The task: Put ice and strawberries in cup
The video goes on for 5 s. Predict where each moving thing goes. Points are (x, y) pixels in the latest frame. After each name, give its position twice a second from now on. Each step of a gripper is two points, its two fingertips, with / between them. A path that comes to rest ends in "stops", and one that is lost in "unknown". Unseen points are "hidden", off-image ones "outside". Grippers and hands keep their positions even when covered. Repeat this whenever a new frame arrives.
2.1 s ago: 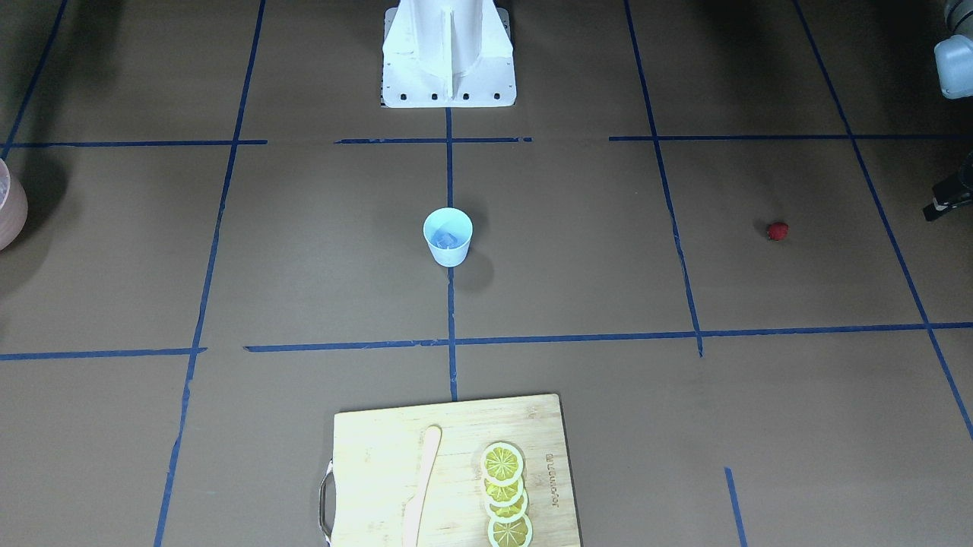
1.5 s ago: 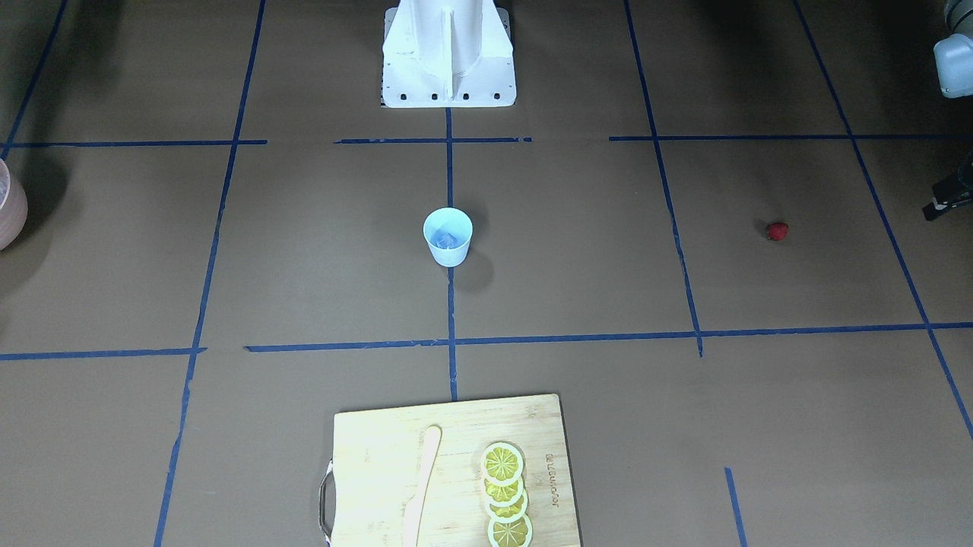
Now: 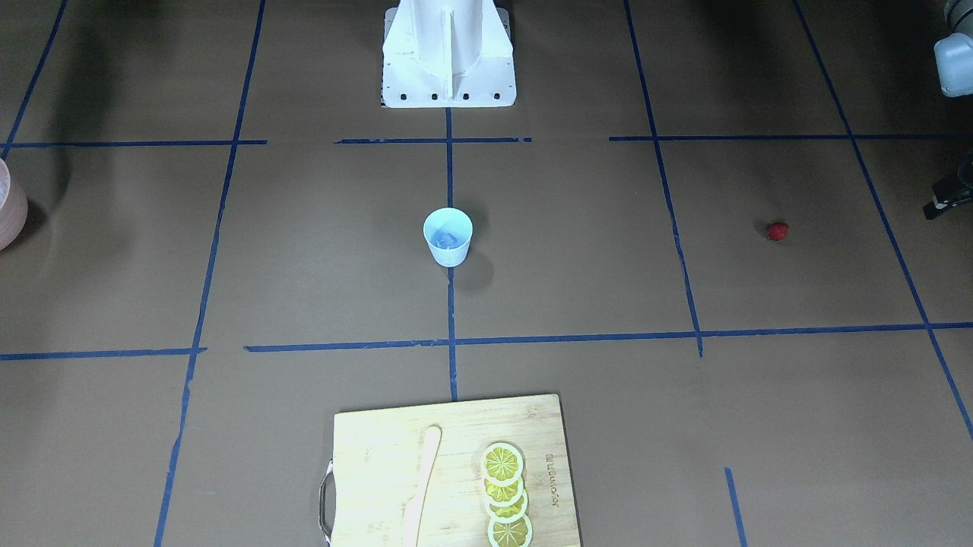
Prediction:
clear ice cube: hidden hidden (243, 210) (360, 212) (416, 218) (432, 225) (448, 232) (449, 236) stops
robot's left gripper: outside/(928, 215) outside/(928, 213) outside/(928, 213) outside/(928, 213) outside/(928, 213) outside/(928, 213) outside/(928, 214) outside/(928, 214) (934, 225)/(880, 223) (853, 230)/(804, 234) (807, 229)/(761, 233)
robot's right gripper: outside outside (202, 206)/(184, 212) (378, 204)/(361, 207) (440, 215)/(424, 218) (453, 221)/(439, 224) (458, 223)/(442, 226) (475, 214)/(422, 225) (394, 219)/(328, 226) (211, 235)/(130, 252) (77, 238)/outside

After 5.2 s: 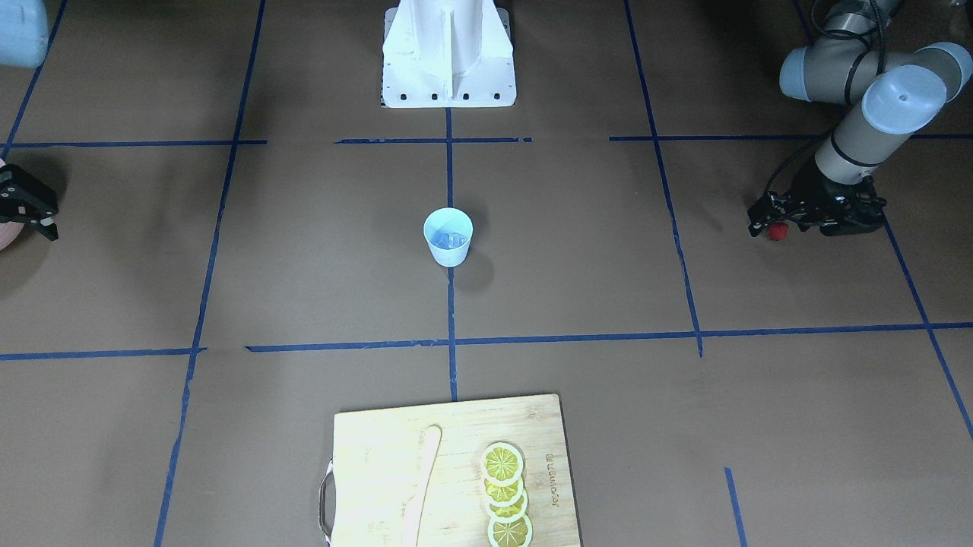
red strawberry: (777, 231) (777, 231) (777, 231) (777, 231) (725, 223) (675, 216) hidden hidden hidden (445, 237) (445, 237)
robot's left gripper: (797, 229)/(752, 233) (796, 229)/(752, 234) (790, 232)/(759, 236) (781, 233)/(766, 235) (760, 218)/(744, 221) (678, 216)/(661, 219) (582, 208)/(564, 212) (501, 204)/(483, 207) (460, 216)/(442, 219) (458, 219)/(440, 222) (475, 219)/(423, 227)
robot's right gripper: (44, 235)/outside (29, 233)/outside (28, 233)/outside (27, 233)/outside outside outside outside outside stops

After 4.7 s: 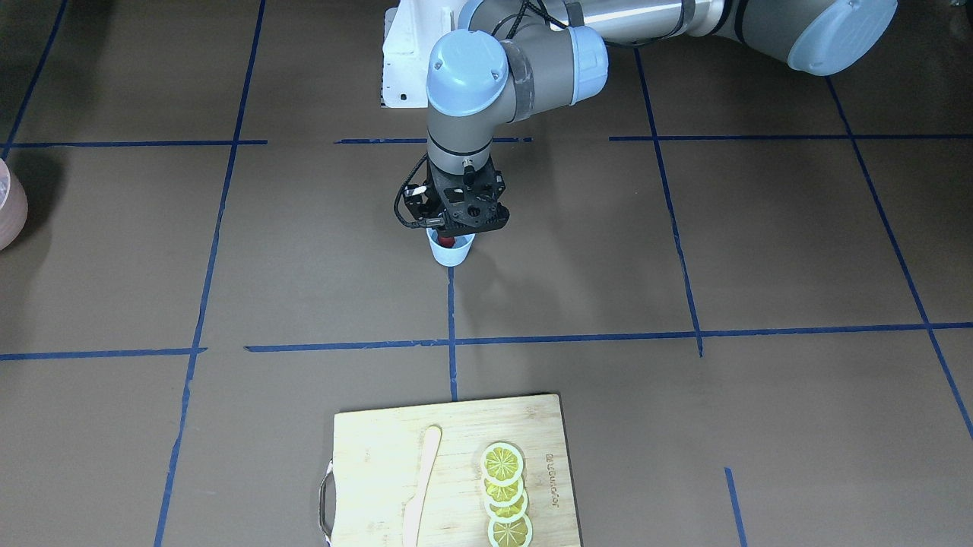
robot's left gripper: (463, 220)/(435, 224) (480, 219)/(425, 227) (547, 227)/(490, 230) (675, 217)/(613, 214) (857, 224)/(790, 215) outside/(965, 213) outside outside stops

